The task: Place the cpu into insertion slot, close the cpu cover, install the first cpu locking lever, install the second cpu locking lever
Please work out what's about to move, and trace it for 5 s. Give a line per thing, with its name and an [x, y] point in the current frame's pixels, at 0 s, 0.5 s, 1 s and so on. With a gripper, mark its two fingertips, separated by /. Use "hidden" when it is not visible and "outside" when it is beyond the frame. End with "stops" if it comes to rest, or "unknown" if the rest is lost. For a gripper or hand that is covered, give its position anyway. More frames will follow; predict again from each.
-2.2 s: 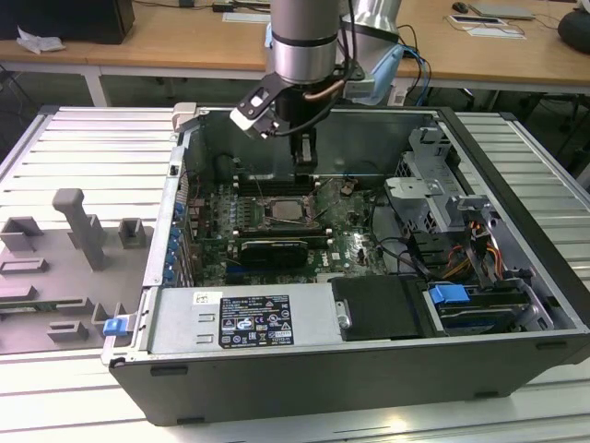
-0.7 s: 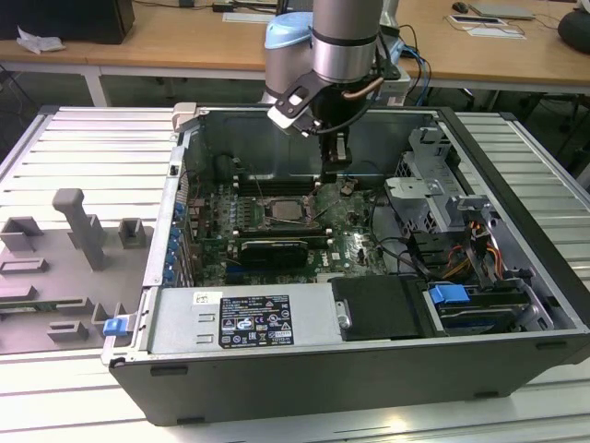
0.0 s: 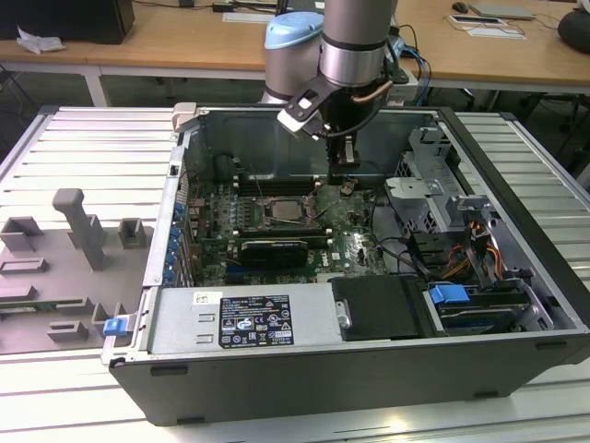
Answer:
metal cpu cover: [324, 198] [324, 198] [324, 198] [324, 198] [324, 198] [324, 198] [321, 198] [318, 198] [315, 197] [312, 197] [304, 201]
gripper: [335, 184]/[335, 184] [341, 185]/[341, 185] [345, 185]/[345, 185] [347, 188]/[347, 187] [345, 191]/[345, 191] [342, 191]/[342, 191] [339, 191]/[339, 191] [336, 192]/[336, 191] [331, 192]/[331, 192] [326, 193]/[326, 193] [320, 194]/[319, 194]

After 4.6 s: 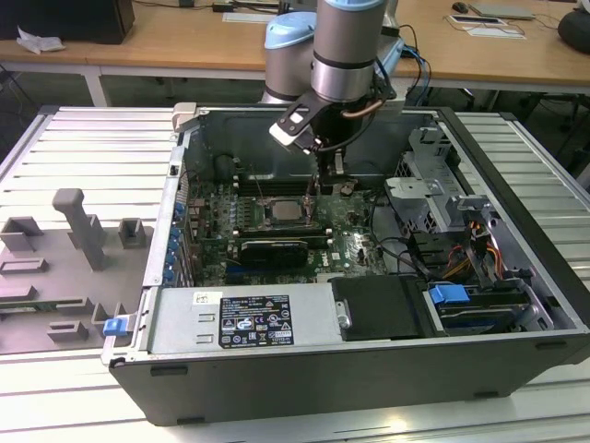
metal cpu cover: [312, 197] [302, 202] [292, 207] [288, 210] stops
gripper: [324, 194]/[324, 193] [318, 194]/[318, 194] [312, 195]/[312, 195] [307, 197]/[307, 196] [301, 199]/[301, 198] [296, 201]/[296, 201] [293, 201]/[293, 200] [292, 201]/[292, 201] [288, 201]/[288, 201] [289, 195]/[289, 195] [290, 182]/[290, 182]

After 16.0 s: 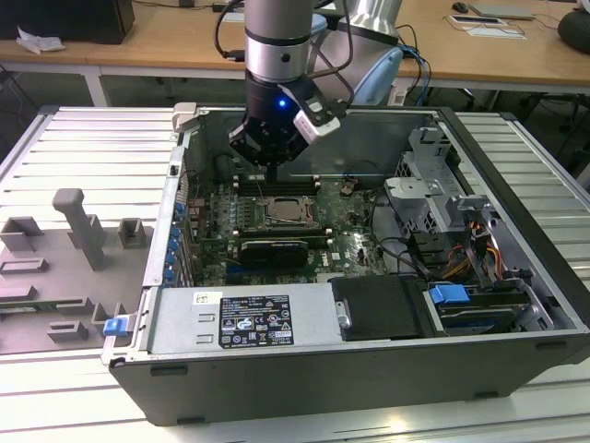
cpu locking lever: [257, 184] [257, 184] [257, 184] [257, 184] [257, 184] [257, 184] [263, 185] [269, 186] [276, 187] stops
gripper: [271, 182]/[271, 182] [259, 183]/[258, 183] [248, 183]/[248, 183] [247, 181]/[247, 181] [246, 178]/[246, 178] [247, 176]/[246, 176] [253, 176]/[253, 176] [267, 176]/[266, 176] [274, 177]/[273, 177] stops

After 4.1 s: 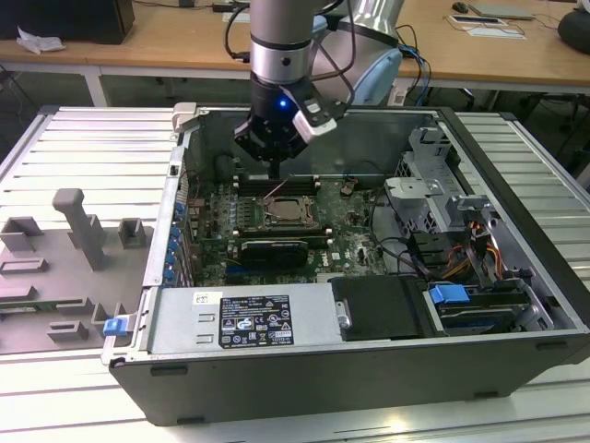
cpu locking lever: [277, 187] [277, 187] [277, 187] [277, 187] [279, 189] [280, 191] [281, 193] [282, 194] stops
gripper: [274, 177]/[273, 177] [274, 175]/[273, 175] [275, 176]/[275, 176] [281, 178]/[280, 178] [285, 180]/[285, 180] [289, 183]/[289, 183] [291, 186]/[291, 186] [293, 188]/[292, 188] [294, 190]/[293, 190] [295, 194]/[294, 194] [295, 195]/[295, 195]

